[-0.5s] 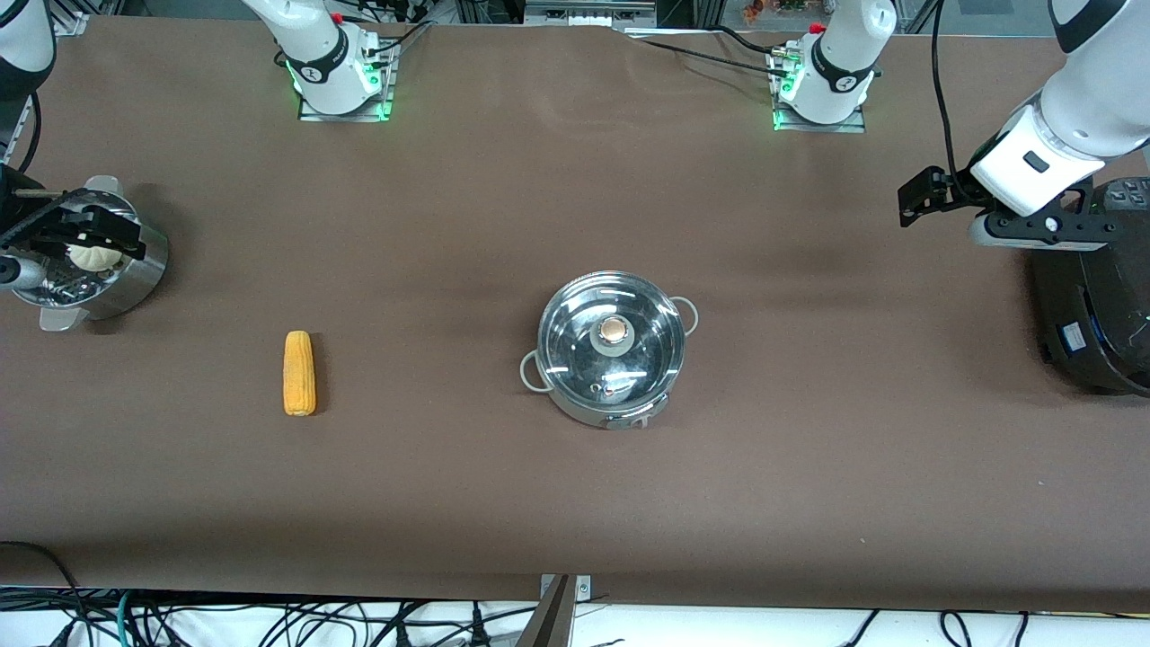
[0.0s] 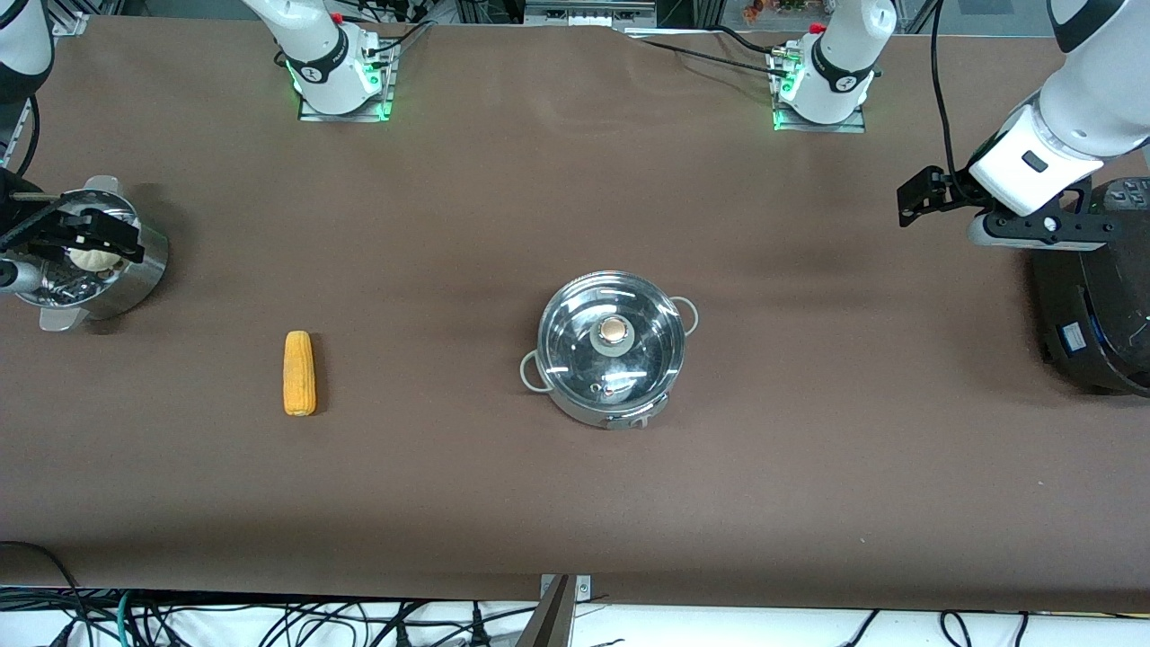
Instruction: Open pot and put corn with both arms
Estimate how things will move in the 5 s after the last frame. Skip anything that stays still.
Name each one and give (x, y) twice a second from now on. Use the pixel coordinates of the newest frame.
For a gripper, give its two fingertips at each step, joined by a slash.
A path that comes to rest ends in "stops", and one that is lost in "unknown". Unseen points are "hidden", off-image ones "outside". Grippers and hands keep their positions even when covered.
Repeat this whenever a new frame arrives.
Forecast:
robot's left gripper: (903, 219)/(973, 223) (901, 219)/(971, 223) (901, 219)/(971, 223) (901, 220)/(971, 224) (901, 220)/(972, 224) (901, 220)/(971, 224) (901, 220)/(971, 224) (840, 215)/(910, 226) (656, 256)/(716, 270) (596, 310)/(651, 325) (592, 320)/(644, 334)
robot's right gripper: (65, 257)/(137, 257) (64, 257)/(137, 257) (63, 257)/(136, 257) (64, 258)/(137, 258) (64, 258)/(137, 258) (64, 258)/(137, 258) (64, 259)/(137, 258) (98, 288)/(165, 287) (187, 358)/(243, 354) (250, 375)/(300, 369) (278, 382)/(324, 376)

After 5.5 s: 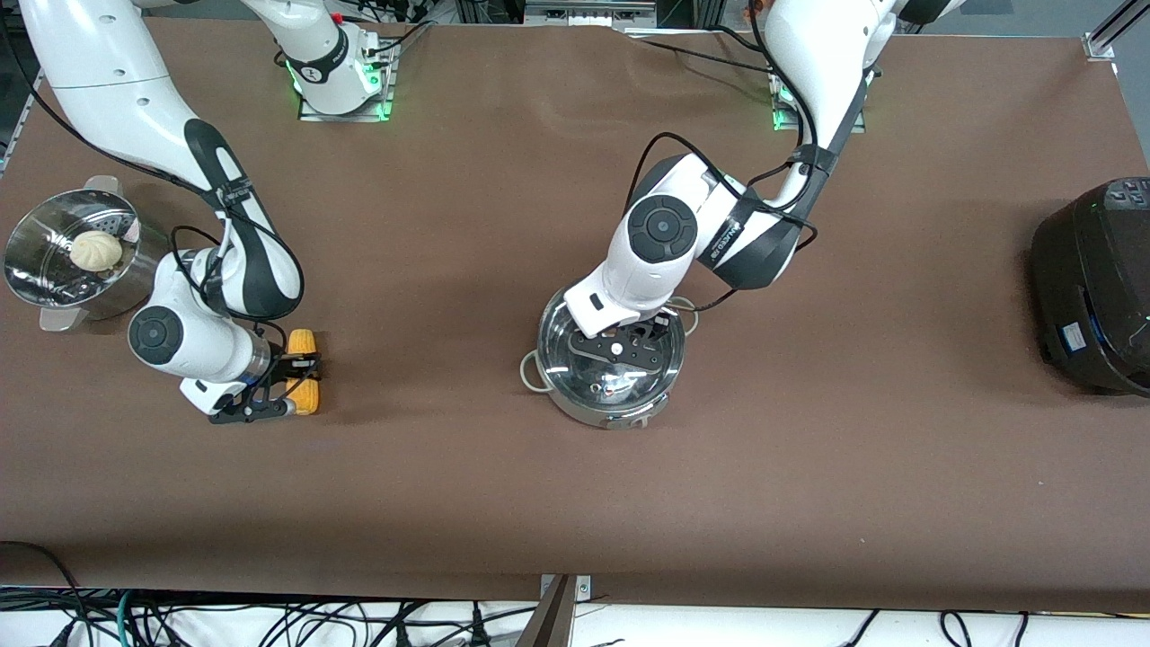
yellow corn cob: (304, 370) (270, 360) (268, 340) (381, 334) (523, 332) (590, 335) (605, 343) stops
glass pot lid with knob: (613, 338) (614, 337) (645, 337) (739, 348) (812, 359) (818, 354) (809, 346) stops
robot's left gripper: (592, 325)/(631, 336) (597, 328)/(625, 335) (619, 316)/(649, 324) (719, 327)/(751, 335) (813, 353)/(843, 367) (813, 334)/(838, 347) (808, 330)/(831, 342) (796, 327)/(838, 348) (833, 294)/(889, 315) (862, 264)/(930, 277) (891, 219)/(963, 227)
robot's right gripper: (291, 378)/(315, 375) (257, 369)/(280, 367) (237, 347)/(256, 345) (396, 335)/(417, 336) (519, 343)/(539, 344) (583, 341)/(602, 342) (595, 347)/(614, 347) (572, 345)/(623, 344) (453, 365)/(513, 366) (218, 359)/(282, 365) (70, 308)/(139, 313)

